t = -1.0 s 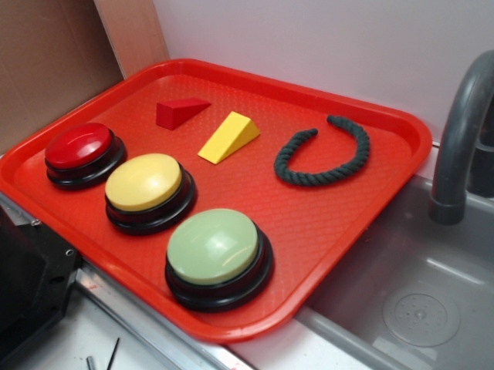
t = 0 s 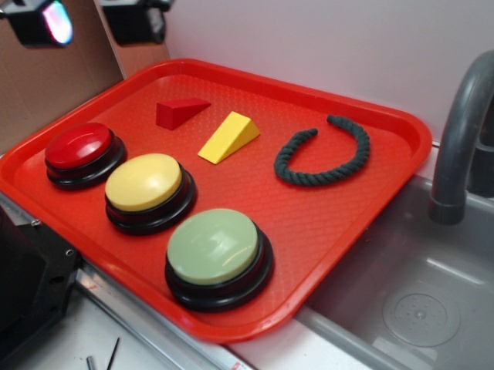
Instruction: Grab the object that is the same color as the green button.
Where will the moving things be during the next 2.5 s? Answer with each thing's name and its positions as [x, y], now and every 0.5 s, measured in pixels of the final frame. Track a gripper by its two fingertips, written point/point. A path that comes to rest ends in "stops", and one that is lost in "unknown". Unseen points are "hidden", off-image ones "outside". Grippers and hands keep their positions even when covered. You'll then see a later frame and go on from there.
dark green rope: [323, 152] [323, 152] [323, 152] [326, 151] [334, 150] [330, 144]
robot's right gripper: [65, 57]/[140, 55] [169, 108]/[241, 92] [233, 155]/[297, 142] [272, 181]/[331, 172] [286, 180]/[319, 174] [289, 158]/[306, 160]

